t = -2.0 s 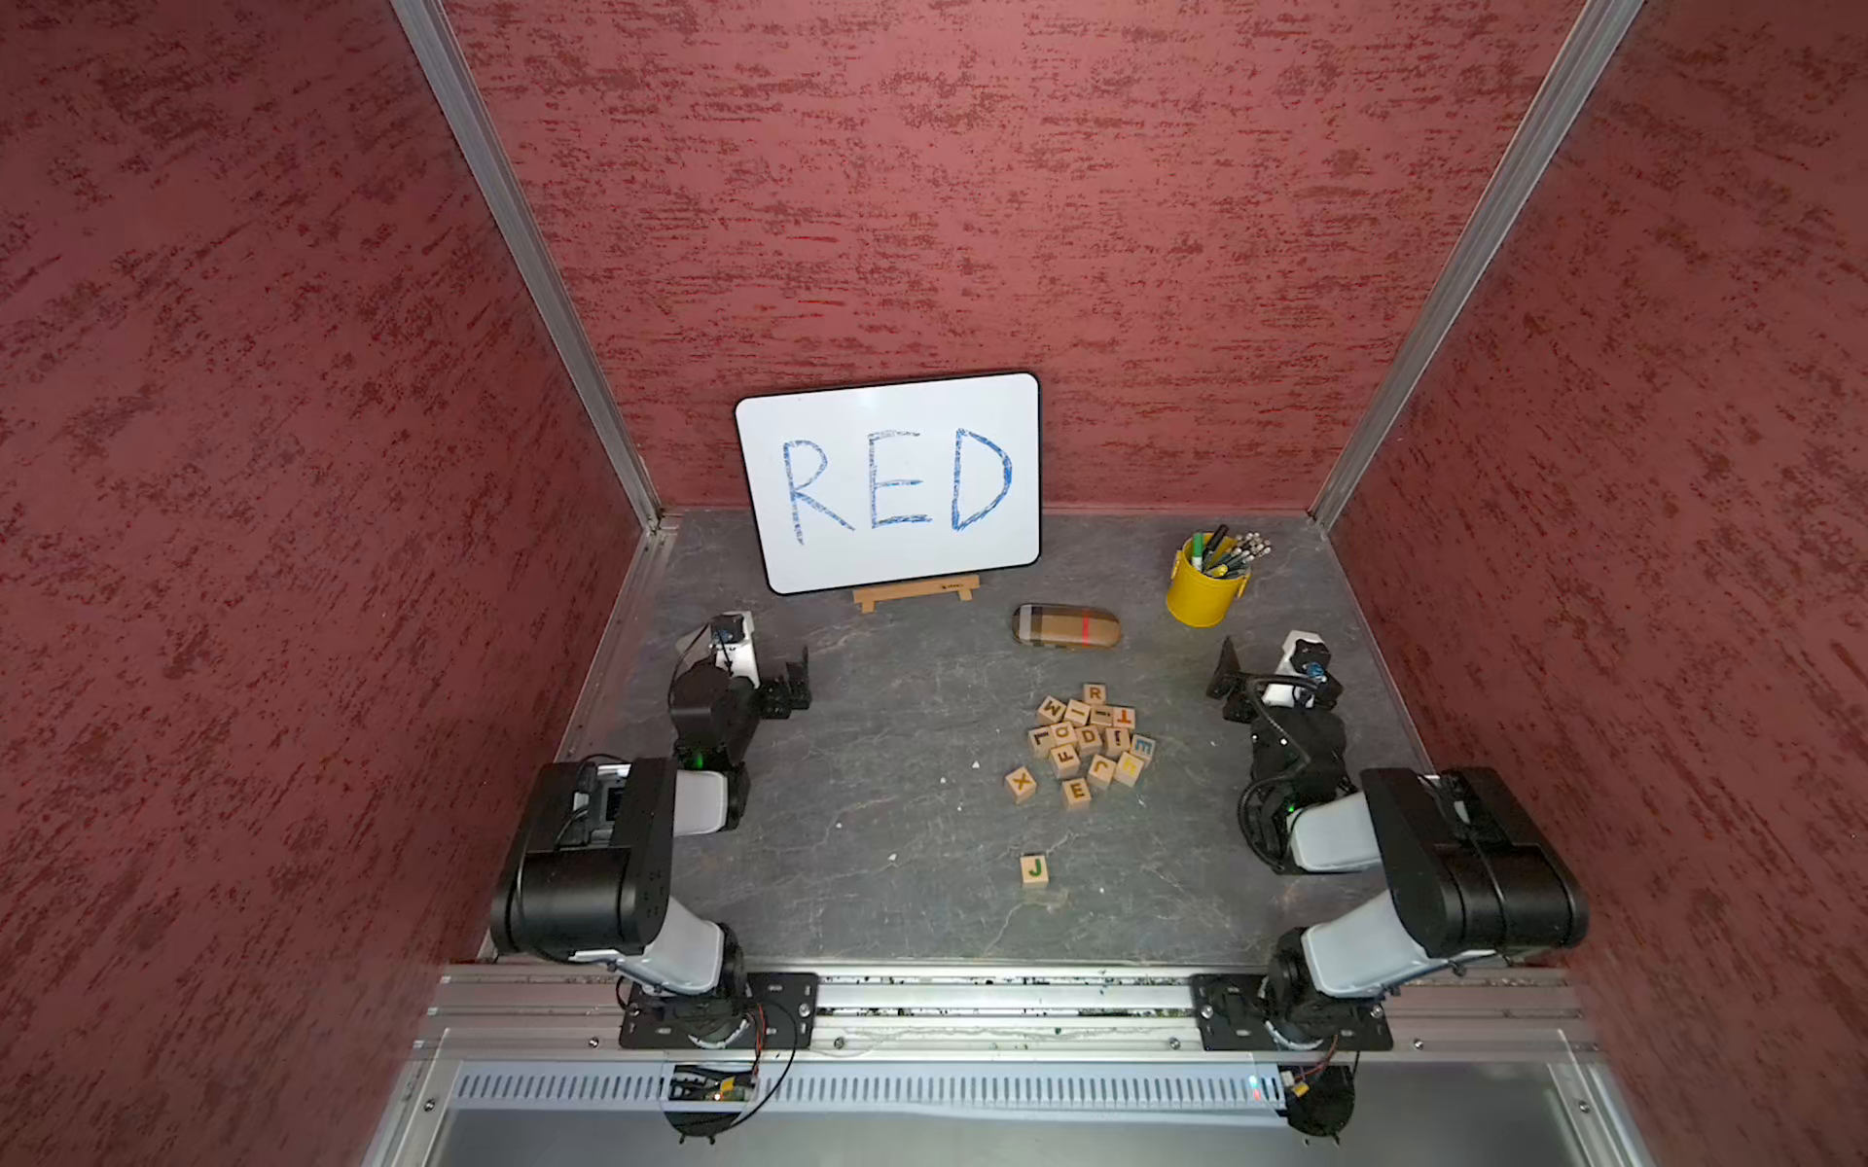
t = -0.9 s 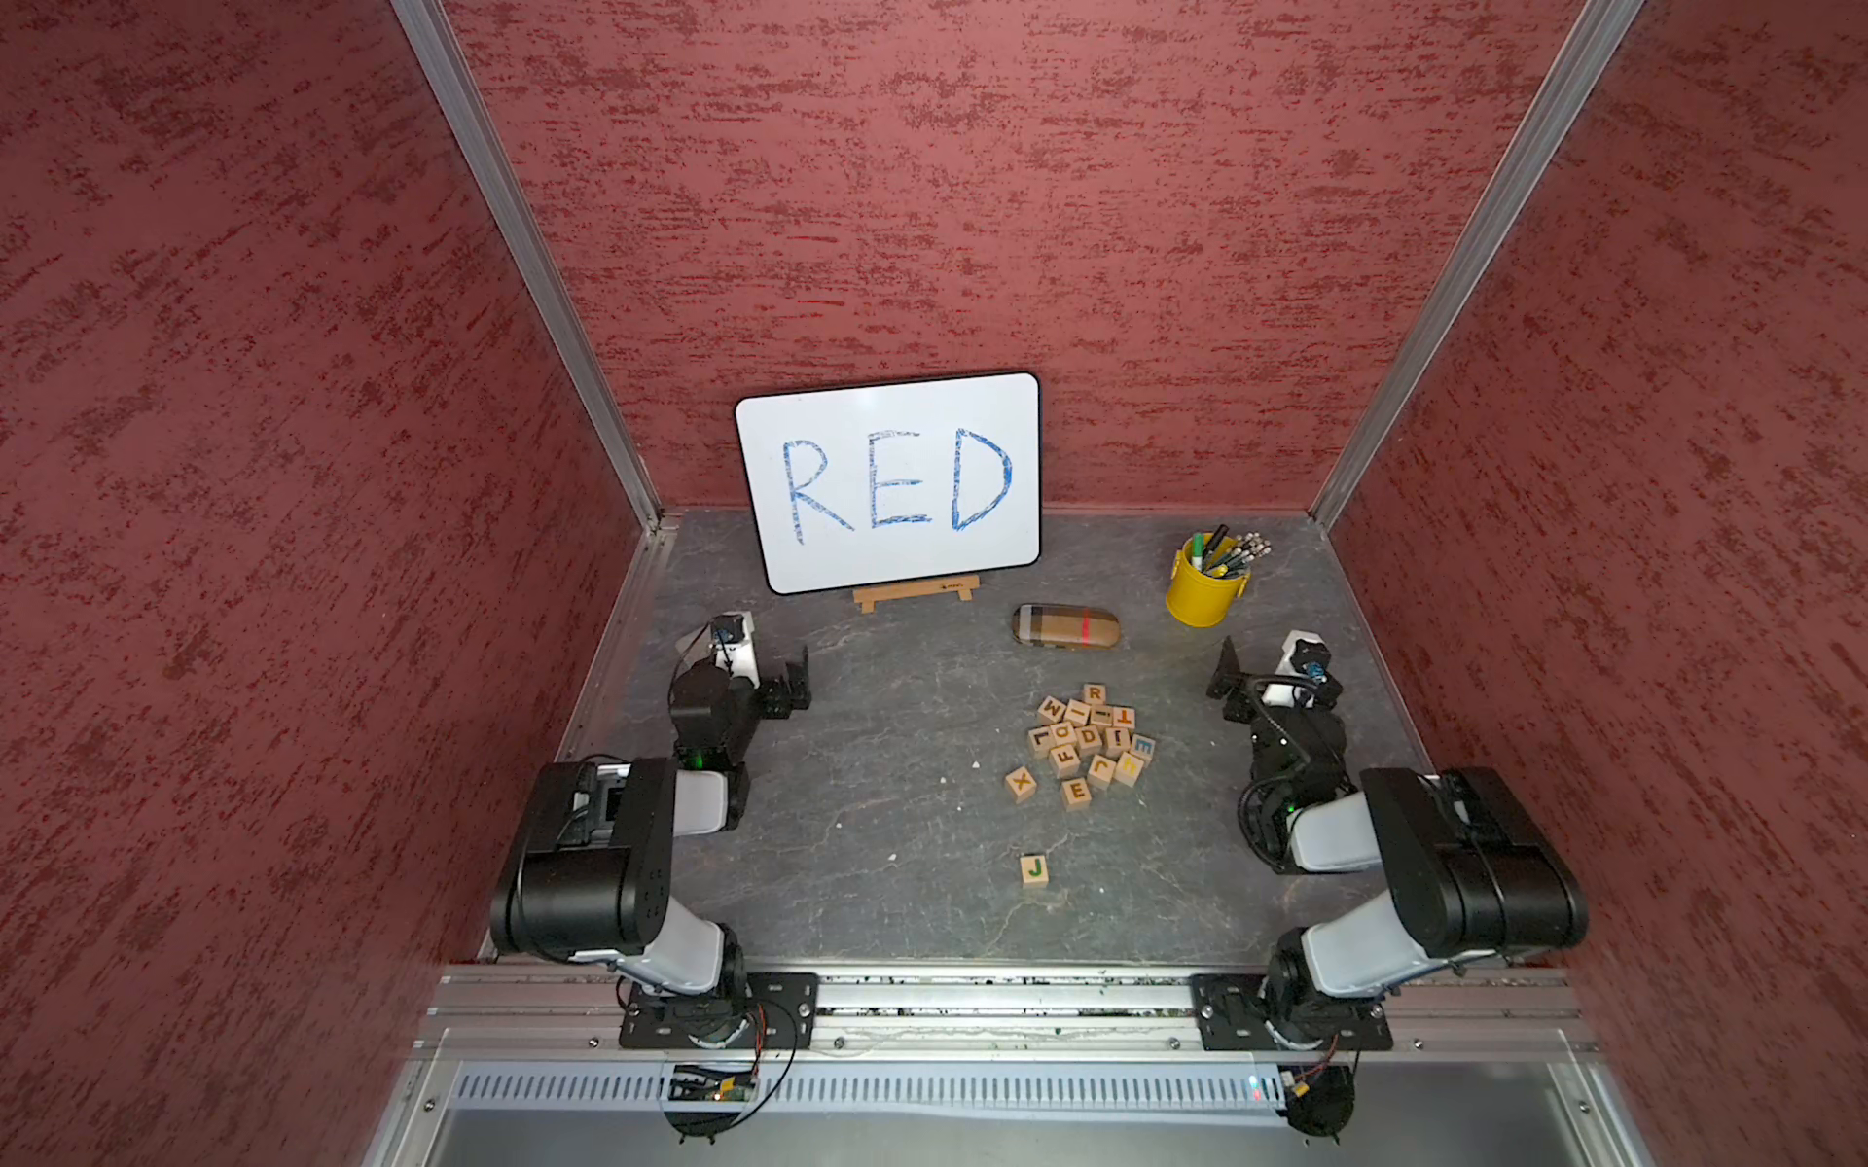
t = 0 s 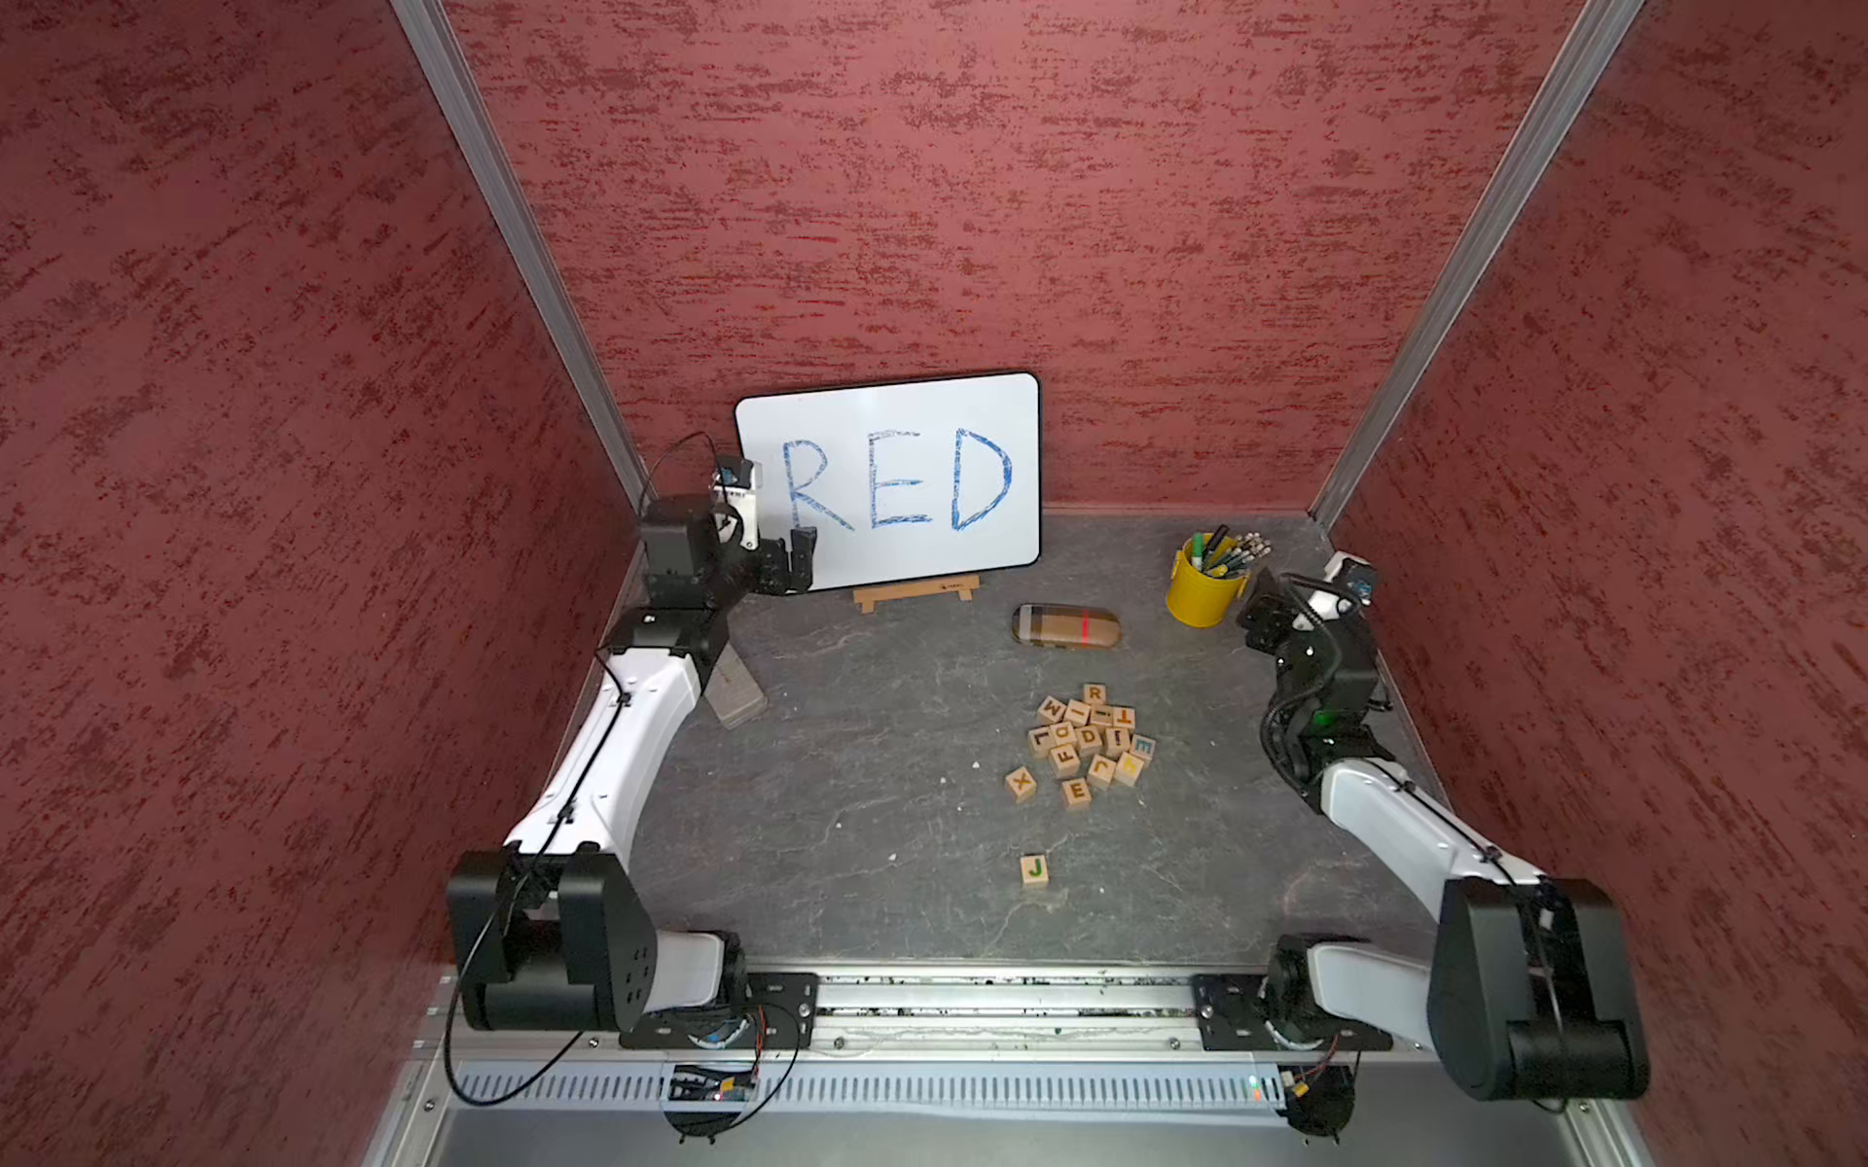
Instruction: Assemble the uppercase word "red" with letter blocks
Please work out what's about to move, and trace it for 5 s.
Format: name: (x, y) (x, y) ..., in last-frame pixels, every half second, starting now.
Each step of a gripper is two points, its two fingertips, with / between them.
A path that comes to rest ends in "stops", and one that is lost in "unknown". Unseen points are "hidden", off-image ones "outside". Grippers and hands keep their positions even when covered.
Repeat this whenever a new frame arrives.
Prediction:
robot's left gripper: (739, 524)/(813, 533) (788, 632)/(855, 663) (795, 672)/(859, 691) (797, 643)/(865, 663) (795, 643)/(862, 663) (805, 647)/(872, 672) (809, 649)/(875, 676) (810, 649)/(876, 677) (814, 649)/(878, 679) (810, 648)/(875, 678) (742, 634)/(817, 646)
robot's right gripper: (1265, 573)/(1324, 595) (1165, 611)/(1214, 624) (1114, 627)/(1159, 634) (1090, 640)/(1145, 646) (1087, 673)/(1125, 675) (1080, 685)/(1118, 685) (1078, 686)/(1109, 686) (1080, 691)/(1109, 690) (1080, 698)/(1105, 697) (1081, 690)/(1101, 689) (1062, 676)/(1083, 673)

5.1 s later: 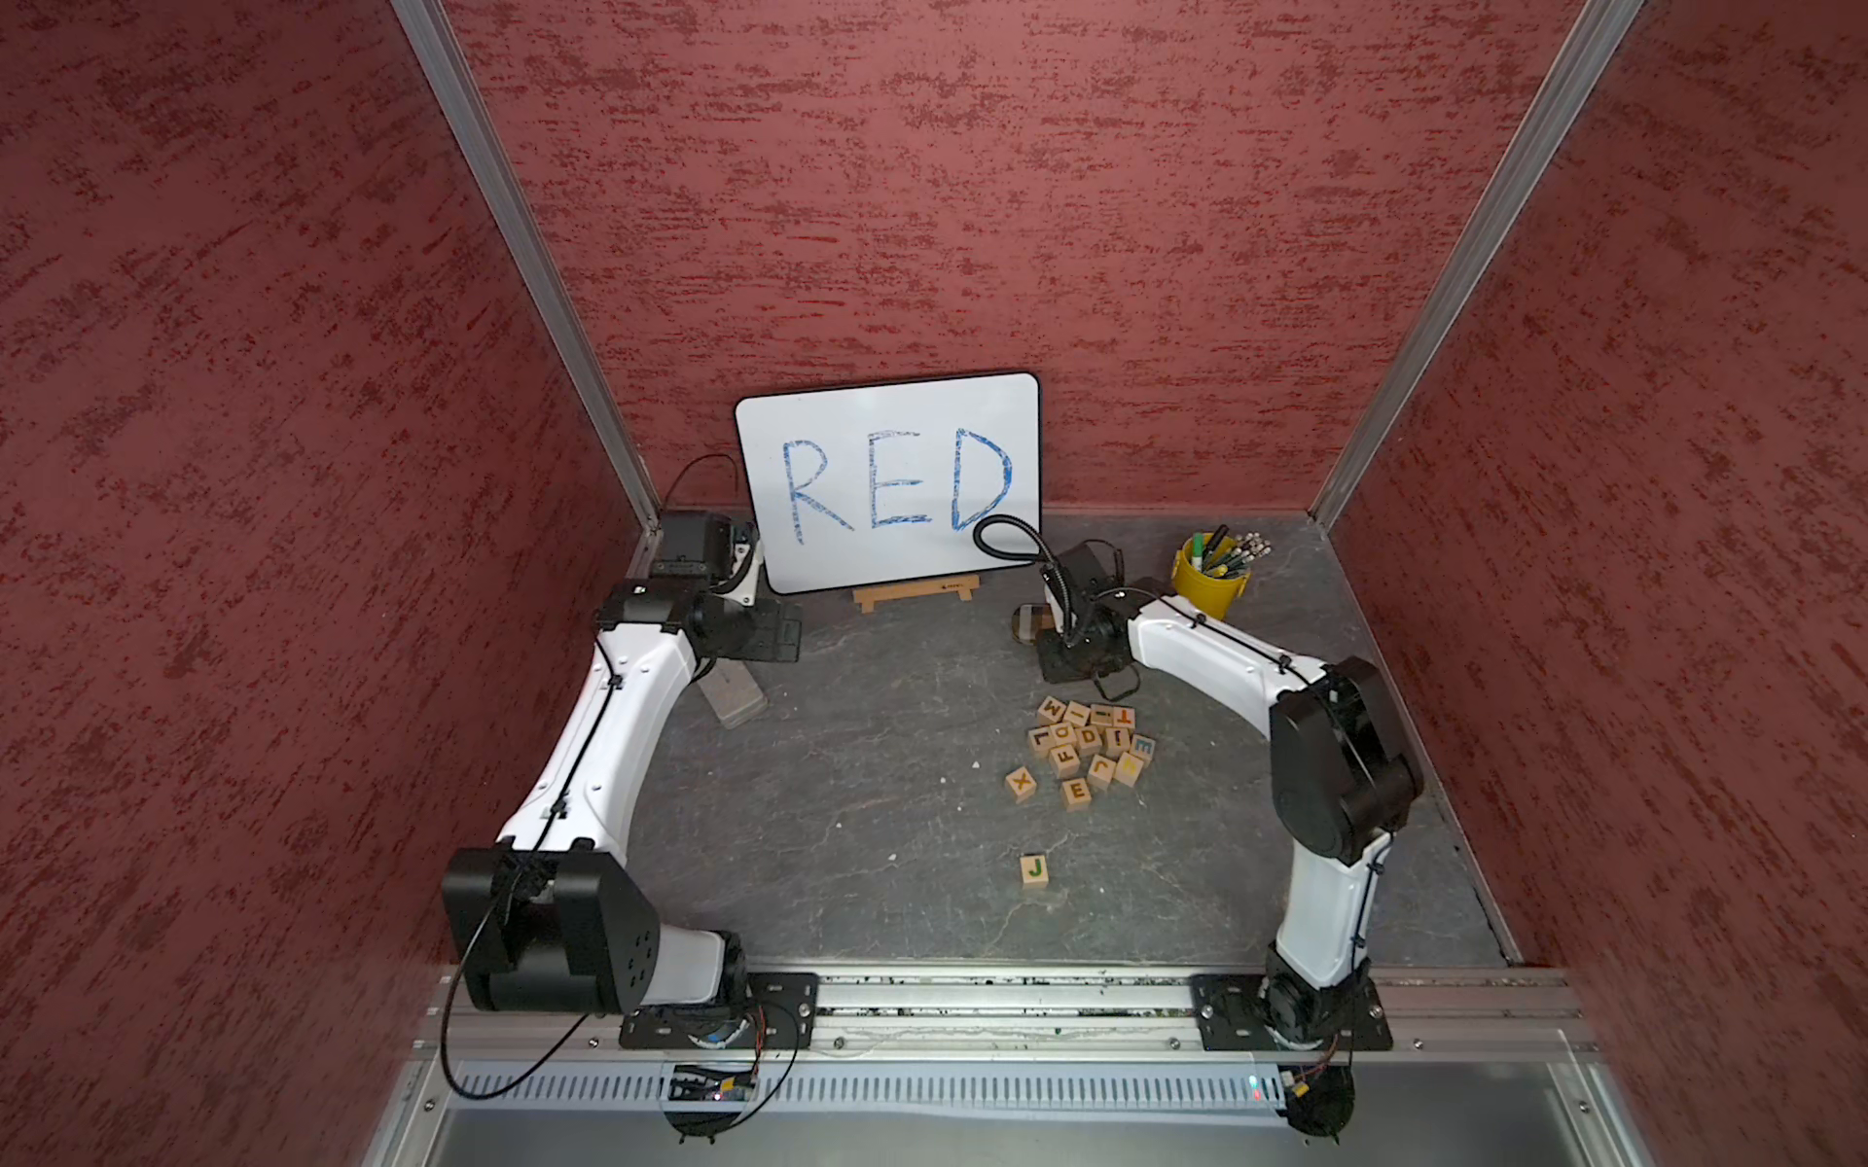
robot's left gripper: (719, 631)/(795, 636) (643, 642)/(723, 628) (616, 653)/(697, 634) (701, 674)/(769, 672) (712, 672)/(778, 674) (737, 636)/(802, 646) (836, 695)/(879, 724) (868, 702)/(902, 733) (882, 705)/(908, 735) (882, 721)/(901, 745) (885, 722)/(895, 737)
robot's right gripper: (1047, 668)/(1067, 666) (930, 701)/(950, 694) (876, 721)/(895, 712) (879, 729)/(900, 718) (874, 731)/(909, 714) (929, 669)/(968, 654) (1071, 644)/(1111, 641) (1104, 631)/(1145, 632) stops

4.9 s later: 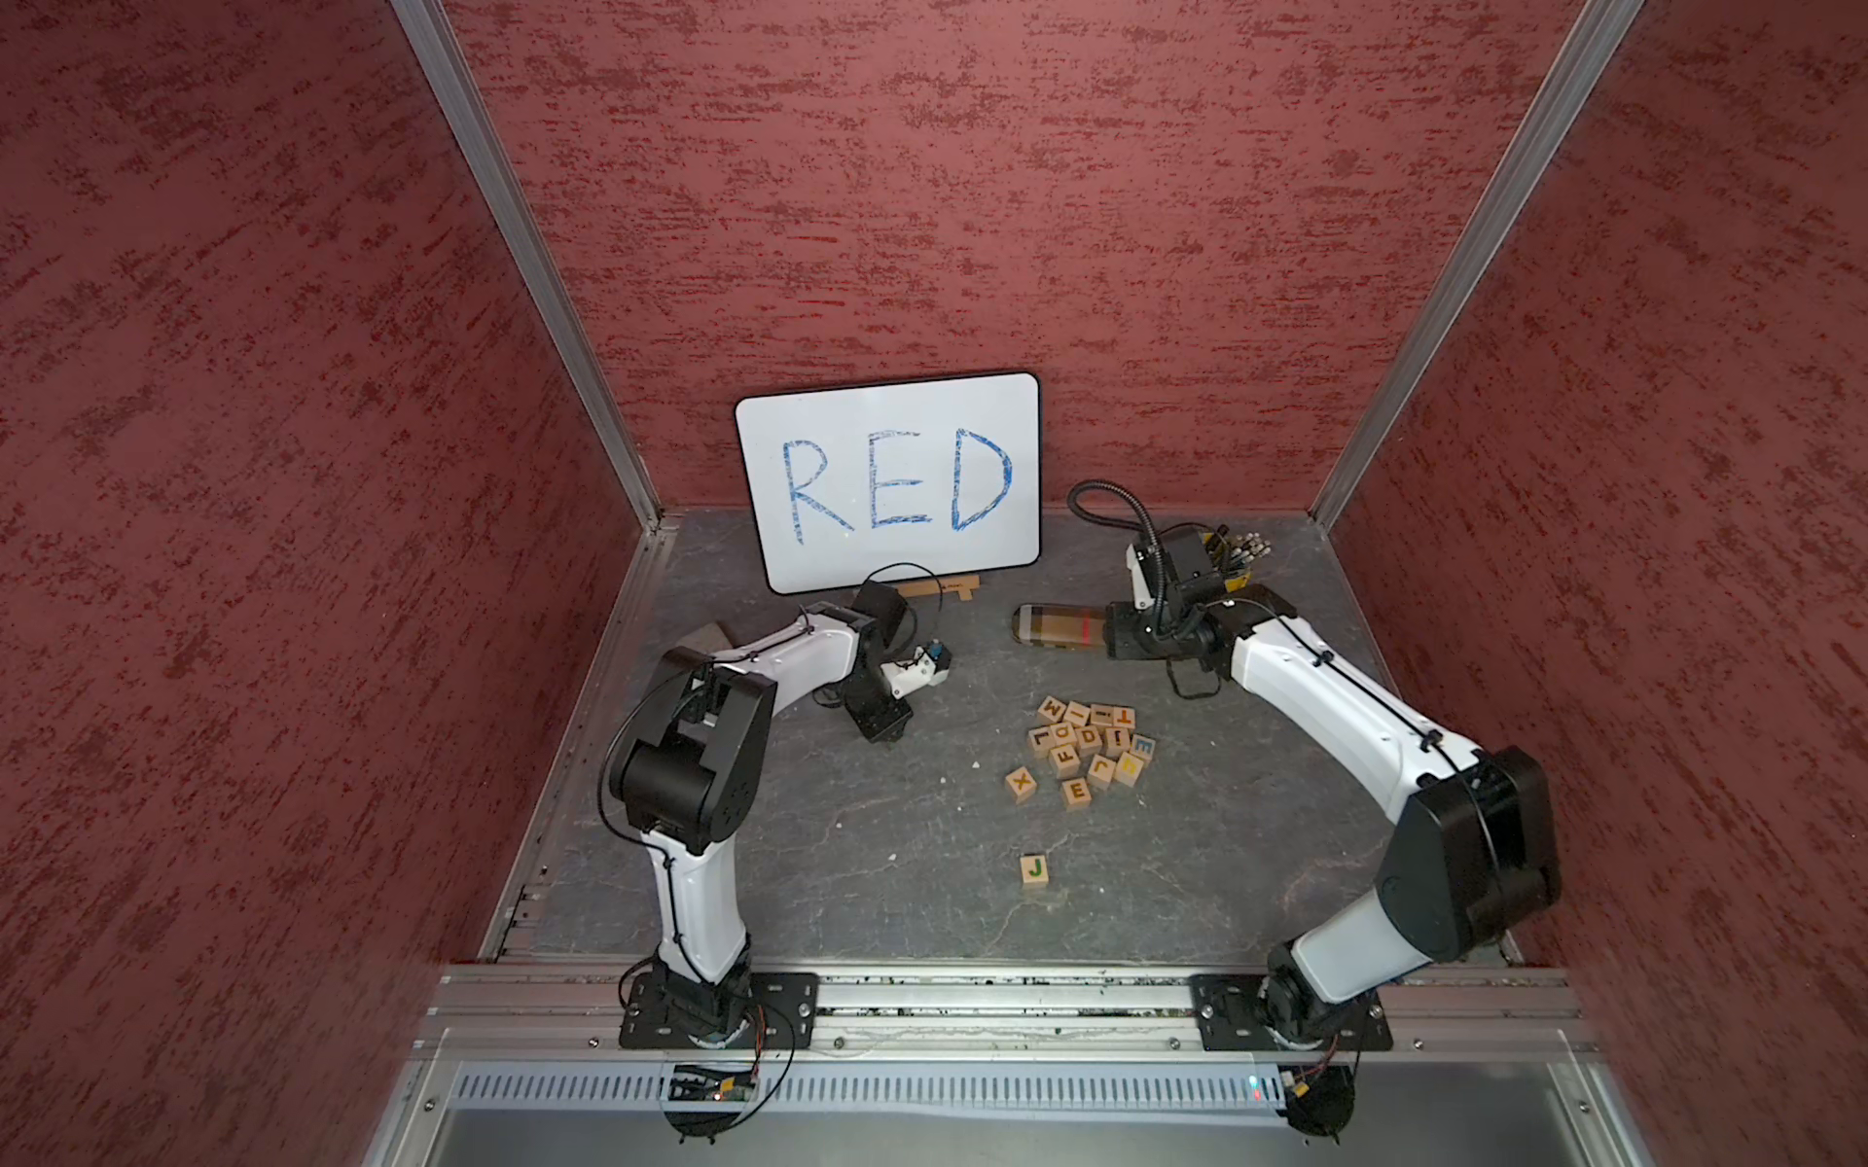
robot's left gripper: (885, 722)/(895, 737) (849, 731)/(858, 748) (825, 757)/(832, 775) (827, 753)/(833, 772) (828, 744)/(839, 781) (841, 650)/(870, 711) (799, 632)/(850, 675) (796, 666)/(848, 703) (786, 663)/(840, 699) (779, 672)/(833, 705) (748, 674)/(807, 700)
robot's right gripper: (1106, 633)/(1146, 632) (1107, 635)/(1146, 634) (1101, 642)/(1139, 641) (1100, 641)/(1140, 641) (1104, 653)/(1145, 653) (1101, 723)/(1141, 720) (1070, 789)/(1107, 781) (1064, 803)/(1093, 796) (1062, 802)/(1086, 796) (1059, 790)/(1081, 785) (991, 711)/(1012, 705)

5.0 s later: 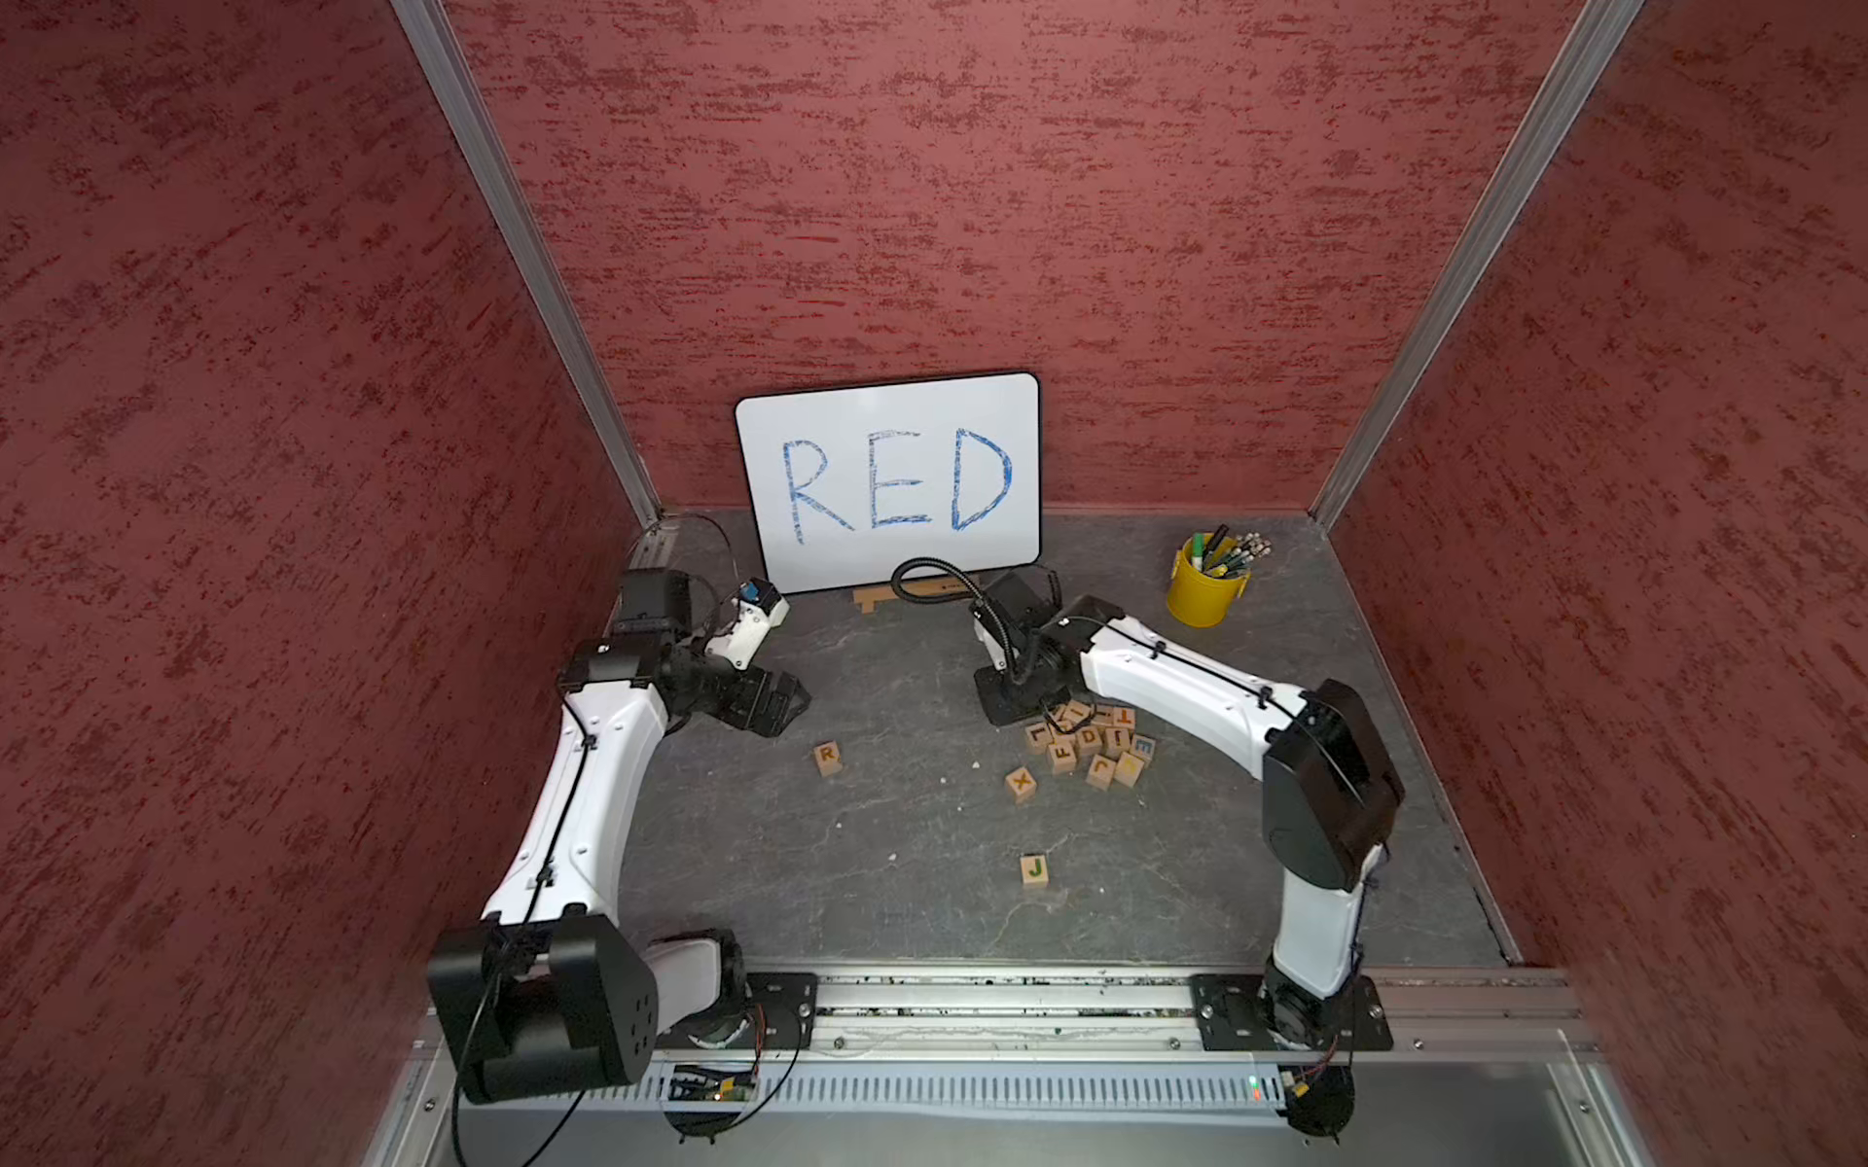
robot's left gripper: (746, 675)/(806, 702) (719, 682)/(781, 707) (719, 687)/(781, 712) (716, 671)/(778, 694) (772, 658)/(828, 692) (875, 707)/(909, 746) (900, 721)/(926, 755) (911, 730)/(932, 759) (913, 738)/(924, 755) (874, 736)/(884, 753) (866, 741)/(876, 758)
robot's right gripper: (988, 712)/(1009, 706) (927, 726)/(946, 718) (907, 753)/(926, 743) (900, 749)/(933, 732) (979, 683)/(1015, 673) (1095, 650)/(1128, 651) stops

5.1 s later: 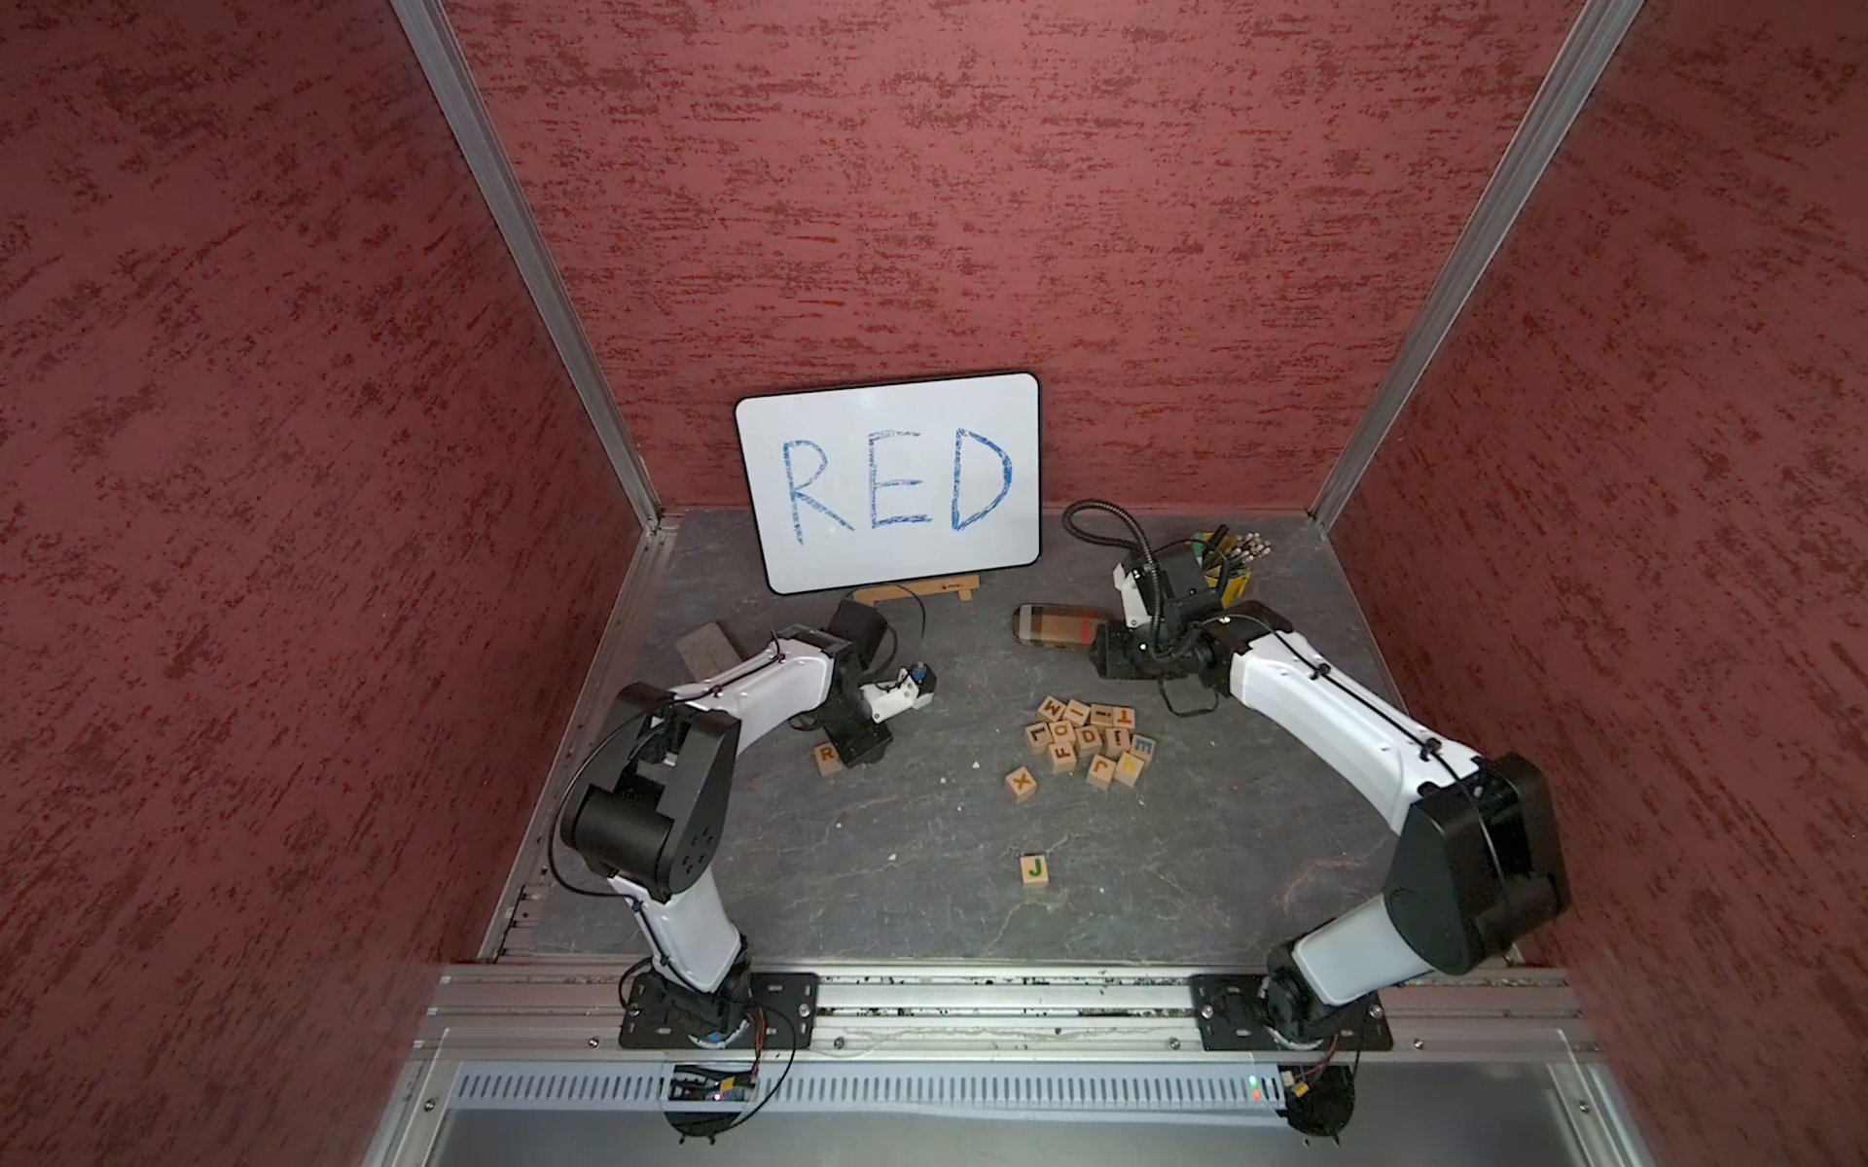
robot's left gripper: (866, 741)/(876, 758) (862, 711)/(888, 753) (870, 660)/(902, 706) (866, 671)/(899, 716) (859, 677)/(893, 722) (858, 677)/(893, 722) (850, 671)/(888, 715) (806, 652)/(861, 691) (760, 668)/(820, 695) (732, 692)/(794, 715) (731, 698)/(792, 722)
robot's right gripper: (1090, 654)/(1123, 655) (1094, 696)/(1127, 696) (1073, 734)/(1102, 732) (1079, 749)/(1108, 745) (1079, 756)/(1106, 750) (1077, 745)/(1097, 740) (1081, 747)/(1101, 742) (1070, 706)/(1091, 701) (979, 707)/(998, 699) (914, 733)/(932, 723) (912, 746)/(930, 735)

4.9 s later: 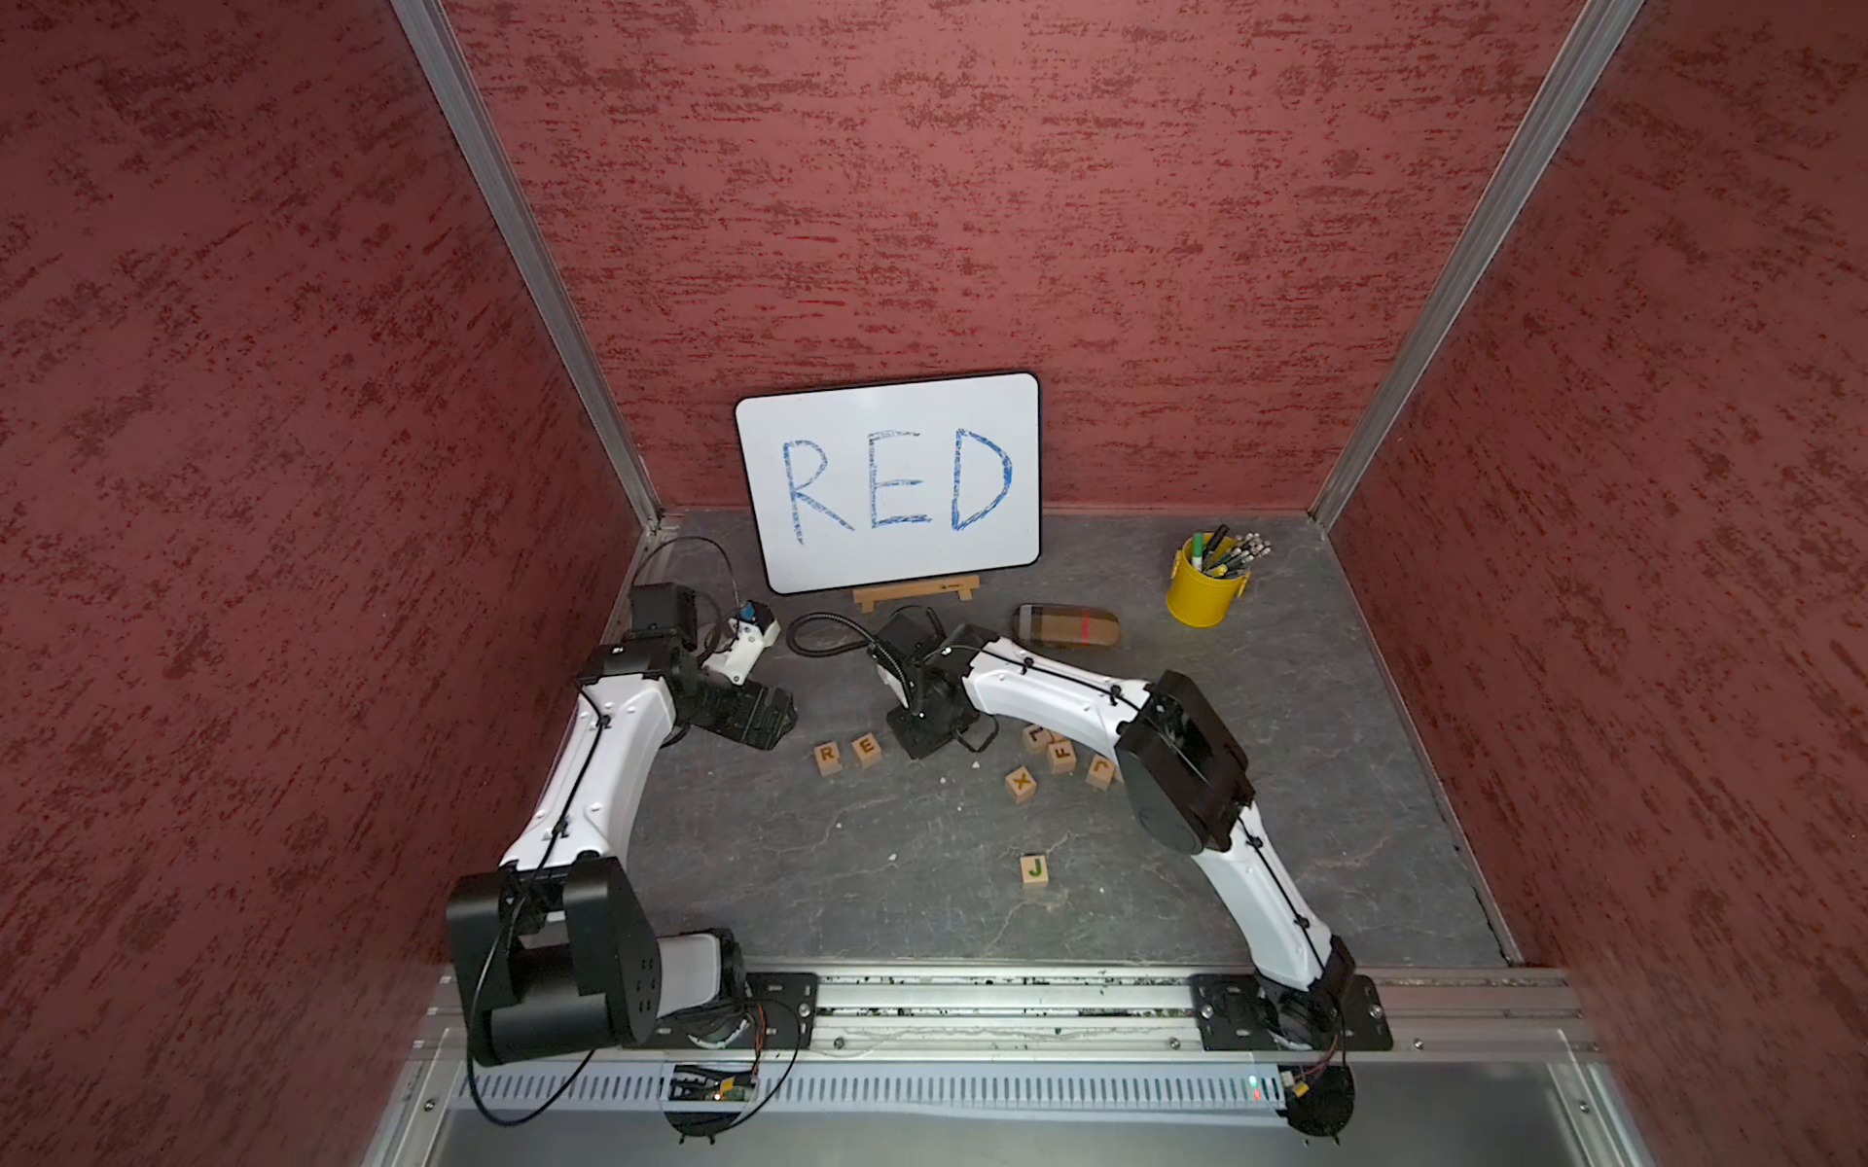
wooden letter R block: (826, 759) (826, 759) (826, 759) (826, 759) hidden hidden hidden hidden hidden hidden (826, 691)
robot's left gripper: (730, 698)/(792, 722) (731, 700)/(792, 725) (745, 697)/(803, 730) (801, 726)/(829, 769) (816, 734)/(837, 780) (824, 748)/(832, 772) (826, 727)/(831, 745) (827, 699)/(828, 718) (826, 675)/(826, 706) (825, 653)/(826, 703) (876, 685)/(889, 731)
robot's right gripper: (913, 746)/(930, 736) (902, 741)/(925, 727) (903, 719)/(931, 702) (1026, 618)/(1059, 611) (1050, 641)/(1082, 636) (1057, 636)/(1089, 632) (1065, 634)/(1097, 630) stops

